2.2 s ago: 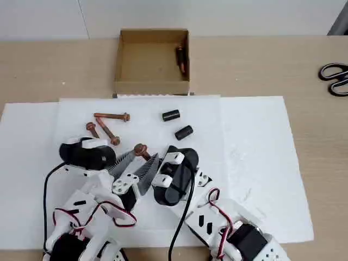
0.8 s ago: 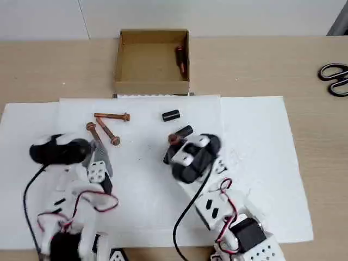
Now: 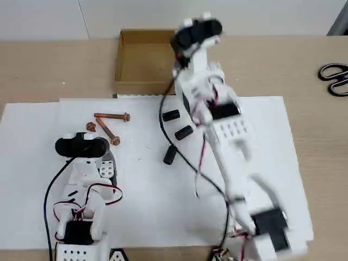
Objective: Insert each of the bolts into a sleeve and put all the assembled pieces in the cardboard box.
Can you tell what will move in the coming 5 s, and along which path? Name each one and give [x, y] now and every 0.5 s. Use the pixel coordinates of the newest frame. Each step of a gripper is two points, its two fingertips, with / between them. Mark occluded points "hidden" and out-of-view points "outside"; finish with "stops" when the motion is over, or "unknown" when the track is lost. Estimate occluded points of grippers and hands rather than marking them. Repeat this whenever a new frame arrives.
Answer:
copper-coloured bolt: [183, 65] hidden hidden hidden hidden hidden hidden [173, 66] stops
black sleeve: [184, 63] hidden hidden hidden hidden hidden hidden [173, 65] stops
black sleeve: [170, 155] [170, 155] [170, 155] [170, 155] [170, 155] [170, 155] [170, 155] [170, 155] [166, 155] [162, 156] [176, 141]
left gripper: [102, 138]/[107, 138] [108, 139]/[113, 140] [109, 140]/[114, 140] [109, 140]/[114, 140] [109, 140]/[114, 140] [109, 140]/[114, 140] [109, 140]/[114, 140] [109, 140]/[114, 140] [109, 140]/[114, 140] [109, 140]/[114, 140] [104, 137]/[112, 143]
right gripper: [178, 66]/[188, 62] [167, 58]/[177, 55] [166, 64]/[178, 61] [166, 75]/[183, 71] [164, 90]/[182, 91] [160, 112]/[180, 115] [157, 134]/[179, 139] [155, 152]/[176, 158] [155, 153]/[171, 157] [154, 154]/[166, 156] [169, 139]/[181, 142]

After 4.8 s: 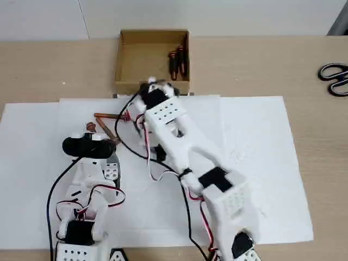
copper-coloured bolt: [97, 138] [97, 138] [97, 138] [97, 138] [97, 138] [97, 138] [95, 139] [96, 134] [123, 109] [129, 121] [137, 141]
black sleeve: [162, 152] [197, 125] [218, 143] [240, 161] hidden hidden [245, 175] hidden [216, 160] [192, 165] [172, 175]
left gripper: [109, 140]/[114, 140] [97, 132]/[110, 147] [87, 128]/[101, 131] [78, 124]/[91, 115] [76, 125]/[89, 108] [79, 130]/[91, 109] [85, 132]/[93, 121] [88, 126]/[96, 122] [116, 96]/[126, 95] [118, 107]/[129, 104] [124, 129]/[136, 125]
right gripper: [154, 150]/[166, 152] [191, 123]/[202, 126] [213, 140]/[224, 145] [234, 158]/[246, 163] [242, 168]/[254, 174] [241, 171]/[252, 178] [240, 172]/[252, 178] [240, 167]/[252, 174] [215, 164]/[228, 163] [187, 170]/[199, 163] [168, 181]/[178, 172]

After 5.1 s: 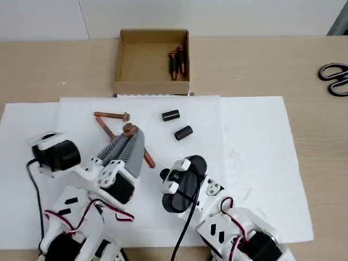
copper-coloured bolt: [139, 145] [148, 151] [149, 152] [152, 159] [158, 169] [170, 169] [185, 164] hidden [173, 63] hidden [159, 65]
black sleeve: [168, 177] [166, 172] [163, 175] [164, 175] [166, 175] hidden hidden [196, 121] [176, 73] hidden hidden
left gripper: [126, 133]/[138, 129] [136, 138]/[148, 134] [137, 136]/[149, 134] [140, 146]/[152, 143] [145, 159]/[159, 159] [137, 158]/[148, 159] [118, 149]/[123, 150] [108, 140]/[113, 140] [107, 138]/[112, 139] stops
right gripper: [164, 183]/[175, 173] [163, 178]/[172, 169] [159, 181]/[169, 172] [159, 181]/[170, 171] [161, 180]/[171, 170] [168, 175]/[179, 166] [180, 167]/[191, 160] [187, 133]/[200, 127] [170, 76]/[182, 71] [155, 64]/[166, 60] [155, 72]/[167, 67]

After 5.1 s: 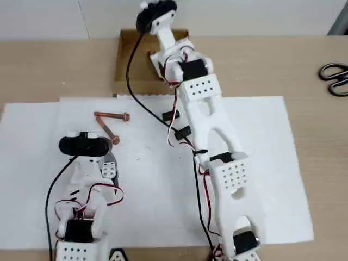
black sleeve: [184, 133] [184, 133] [184, 133] [184, 133] [184, 133] [184, 133] [183, 133] [184, 127] [186, 111] [228, 131] [251, 160]
left gripper: [105, 138]/[110, 139] [105, 138]/[110, 139] [105, 138]/[110, 139] [105, 138]/[110, 139] [105, 138]/[110, 139] [105, 138]/[110, 139] [104, 138]/[109, 138] [101, 137]/[107, 138] [98, 136]/[104, 138] [88, 117]/[101, 125] [89, 111]/[101, 127]
right gripper: [156, 73]/[169, 69] [156, 79]/[175, 73] [165, 102]/[184, 99] [174, 125]/[193, 125] [178, 134]/[193, 127] [176, 130]/[192, 130] [176, 132]/[190, 132] [177, 127]/[189, 127] [180, 110]/[192, 111] [222, 128]/[234, 133] [246, 157]/[257, 163]

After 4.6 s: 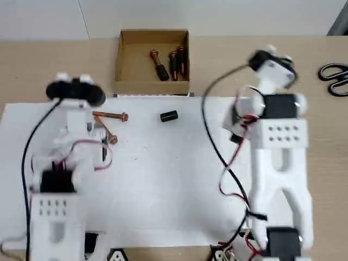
copper-coloured bolt: [111, 116] [111, 116] [111, 116] [111, 115] [111, 114] [111, 111] hidden [118, 103] [128, 124] [135, 138] [137, 144]
black sleeve: [238, 136] [254, 166] [251, 176] [248, 177] [248, 177] [248, 176] [243, 171] [210, 167] [189, 166] hidden hidden
left gripper: [85, 113]/[101, 122] [90, 111]/[102, 129] [102, 109]/[102, 129] [107, 109]/[107, 126] [112, 109]/[112, 121] [114, 106]/[114, 113] [117, 95]/[120, 101] [112, 92]/[122, 94] [117, 116]/[130, 114] [121, 132]/[133, 128] [123, 138]/[134, 133]
right gripper: [233, 133]/[244, 139] [249, 163]/[260, 169] [245, 172]/[256, 178] [243, 174]/[254, 180] [243, 174]/[254, 180] [243, 173]/[254, 179] [236, 168]/[249, 173] [202, 169]/[217, 167] [178, 166]/[191, 161] [166, 172]/[176, 163] [158, 172]/[168, 163]

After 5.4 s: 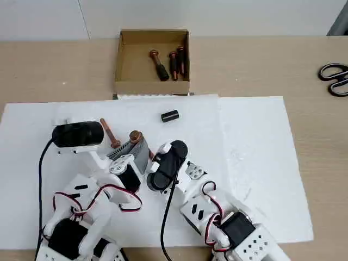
copper-coloured bolt: [145, 148] [145, 152] [144, 150] [143, 149] [142, 150] [143, 156] [150, 169] hidden hidden hidden [185, 51]
left gripper: [131, 141]/[143, 136] [132, 144]/[144, 140] [130, 143]/[142, 139] [129, 142]/[141, 138] [128, 142]/[140, 138] [130, 149]/[143, 145] [138, 163]/[152, 163] [139, 164]/[155, 171] [129, 156]/[146, 162] [106, 143]/[113, 145] [107, 140]/[112, 141]
right gripper: [152, 171]/[162, 162] [151, 171]/[160, 163] [151, 171]/[160, 162] [150, 171]/[159, 163] [147, 173]/[157, 165] [146, 174]/[156, 165] [147, 173]/[157, 165] [154, 168]/[163, 160] [168, 153]/[179, 145] [190, 114]/[201, 109] [182, 60]/[193, 56]

